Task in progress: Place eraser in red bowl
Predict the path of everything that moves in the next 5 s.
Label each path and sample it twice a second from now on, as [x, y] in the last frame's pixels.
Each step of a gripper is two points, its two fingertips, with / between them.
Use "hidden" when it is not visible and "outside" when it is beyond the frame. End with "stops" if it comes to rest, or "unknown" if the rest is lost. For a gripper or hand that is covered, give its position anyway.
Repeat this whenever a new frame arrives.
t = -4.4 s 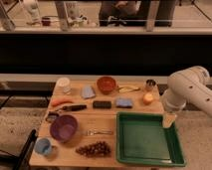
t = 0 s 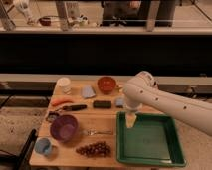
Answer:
robot's right gripper: [128, 125]/[123, 103] [123, 122]/[118, 100] [117, 119]/[111, 97] [114, 116]/[109, 95] [109, 113]/[105, 92] [105, 111]/[102, 91] [103, 111]/[101, 92] [105, 112]/[102, 93] [106, 112]/[103, 94] [107, 112]/[104, 95] [108, 113]/[105, 96]

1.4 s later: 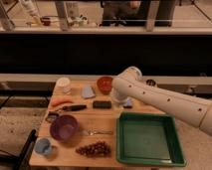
robot's right gripper: [115, 116]/[109, 95] [110, 113]/[106, 93] [106, 111]/[103, 92] [103, 111]/[101, 92] [105, 112]/[102, 93] [106, 112]/[103, 94] [107, 112]/[104, 95] [108, 113]/[105, 95] [109, 112]/[106, 97] [109, 113]/[107, 96] [110, 112]/[108, 98]

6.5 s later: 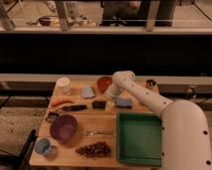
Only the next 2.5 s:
black rectangular eraser: [101, 105] [102, 105] [103, 102] [103, 96] [104, 90] [104, 85]
robot's right gripper: [105, 111]/[102, 96] [104, 107]/[103, 101] [106, 100]/[106, 99] [106, 96]/[106, 95] [107, 90]/[106, 88] [106, 83]/[105, 82]

